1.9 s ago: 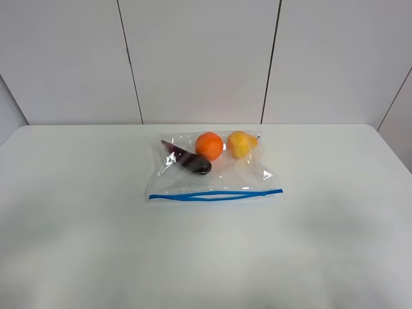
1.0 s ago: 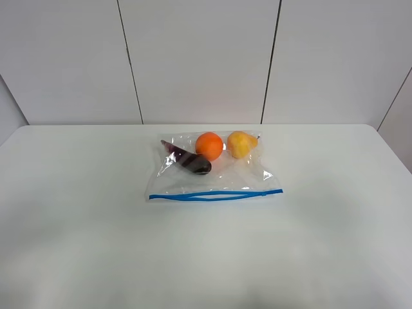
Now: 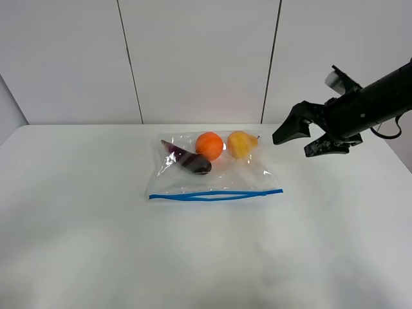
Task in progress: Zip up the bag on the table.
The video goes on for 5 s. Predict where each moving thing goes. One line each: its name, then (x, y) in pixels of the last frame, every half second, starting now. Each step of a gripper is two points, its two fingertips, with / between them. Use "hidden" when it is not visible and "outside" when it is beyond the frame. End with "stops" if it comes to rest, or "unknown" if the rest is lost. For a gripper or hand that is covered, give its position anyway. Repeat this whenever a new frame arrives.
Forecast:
clear plastic bag with blue zipper: (213, 167) (213, 167) (213, 167) (213, 167) (213, 167) (213, 166) (212, 165) (212, 165) (210, 160) (209, 154) (210, 149)
dark purple eggplant: (189, 160) (189, 160) (189, 160) (189, 160) (189, 160) (189, 159) (189, 159) (189, 158) (189, 155) (190, 152) (193, 148)
right gripper: (274, 143)/(306, 155) (291, 160)/(312, 179) (277, 176)/(294, 193) (266, 183)/(282, 199) (261, 184)/(276, 199) (263, 186)/(274, 197) (265, 187)/(272, 195) (267, 189)/(270, 194) (265, 178)/(268, 183) (264, 165)/(267, 170) (265, 157)/(268, 162)

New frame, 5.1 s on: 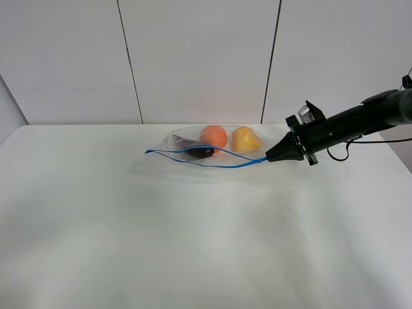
clear plastic bag with blue zipper: (211, 147) (211, 147) (212, 142) (212, 142) (212, 142) (212, 142) (212, 142) (212, 142) (212, 142) (212, 143) (214, 139)
left gripper: outside outside (124, 116)/(125, 104) (212, 150)/(197, 130) (254, 166)/(234, 140) (265, 168)/(247, 141) (267, 162)/(251, 143) (265, 160)/(252, 146) (259, 156)/(256, 152) (258, 156)/(256, 153) (250, 147)/(249, 145)
right gripper: (266, 155)/(268, 160) (266, 155)/(268, 160) (263, 150)/(265, 155) (263, 148)/(265, 153) (263, 147)/(265, 153) (263, 147)/(265, 153) (263, 148)/(265, 153) (263, 148)/(265, 153) (263, 148)/(265, 153) (263, 147)/(265, 153) (263, 140)/(265, 145)

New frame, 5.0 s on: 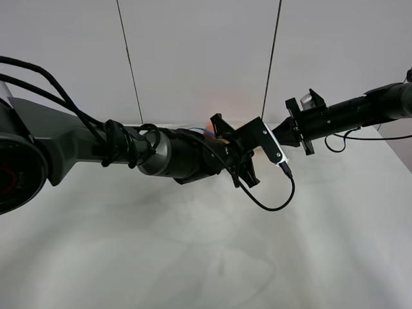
clear plastic bag with blue zipper: (214, 139) (218, 134) (222, 131) (223, 131) (223, 132) stops
round orange: (218, 135) (220, 134) (225, 133) (226, 130) (227, 131) stops
yellow pear: (250, 140) (253, 139) (256, 139) (256, 140) (257, 140) stops
left gripper: (250, 147)/(248, 144) (237, 135)/(236, 133) (211, 126)/(210, 123) (188, 118)/(187, 116) (180, 117)/(178, 115) (171, 117)/(170, 114) (164, 116)/(162, 113) (151, 124)/(147, 117) (136, 118)/(134, 109) (125, 120)/(134, 116) (98, 158)/(126, 159)
right gripper: (263, 140)/(265, 145) (263, 131)/(265, 136) (263, 131)/(265, 136) (262, 130)/(264, 135) (263, 131)/(265, 136) (264, 132)/(266, 137) (266, 133)/(268, 139) (269, 135)/(271, 140) stops

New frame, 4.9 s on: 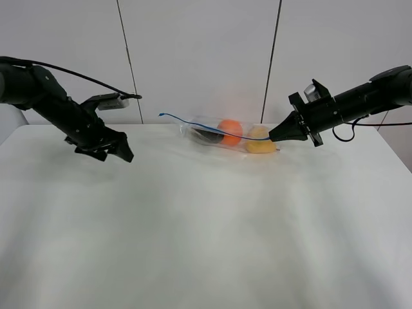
clear plastic bag with blue zipper: (225, 134) (225, 135) (220, 156) (219, 162) stops
dark purple eggplant: (207, 135) (207, 136) (203, 142) stops
round orange: (230, 133) (229, 133) (226, 140) stops
left gripper: (104, 161)/(131, 162) (77, 149)/(110, 148) (72, 149)/(106, 147) (65, 151)/(101, 148) (40, 140)/(80, 138) (13, 156)/(41, 155) (0, 190)/(6, 189) outside outside outside outside
right gripper: (269, 135)/(271, 140) (267, 135)/(276, 146) (296, 131)/(321, 139) (324, 128)/(358, 128) (341, 136)/(379, 135) (363, 168)/(399, 167) (383, 203)/(411, 203) outside outside outside outside

